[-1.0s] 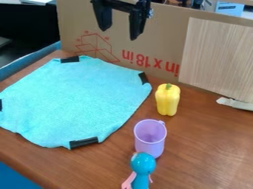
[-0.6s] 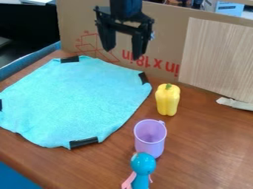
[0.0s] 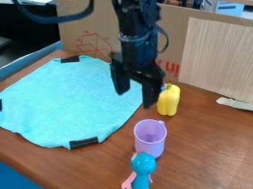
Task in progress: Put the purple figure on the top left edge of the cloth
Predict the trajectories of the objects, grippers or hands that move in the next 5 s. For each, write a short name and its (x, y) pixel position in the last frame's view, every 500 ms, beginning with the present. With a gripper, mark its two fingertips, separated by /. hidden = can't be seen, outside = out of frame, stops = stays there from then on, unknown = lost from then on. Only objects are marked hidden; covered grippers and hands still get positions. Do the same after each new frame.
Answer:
purple plastic cup: (150, 138) (150, 138) (149, 140) (148, 142) (147, 141) (143, 131) (127, 91) (119, 69) (99, 66) (79, 59) (75, 58)
black robot gripper: (120, 94)/(146, 108) (121, 111)/(146, 128) (122, 122)/(146, 139) (122, 130)/(145, 147) (125, 131)/(139, 141) (125, 122)/(130, 125) (108, 86)/(113, 87) (102, 67)/(107, 66) (85, 64)/(90, 63) (65, 57)/(71, 55) (62, 57)/(67, 55)

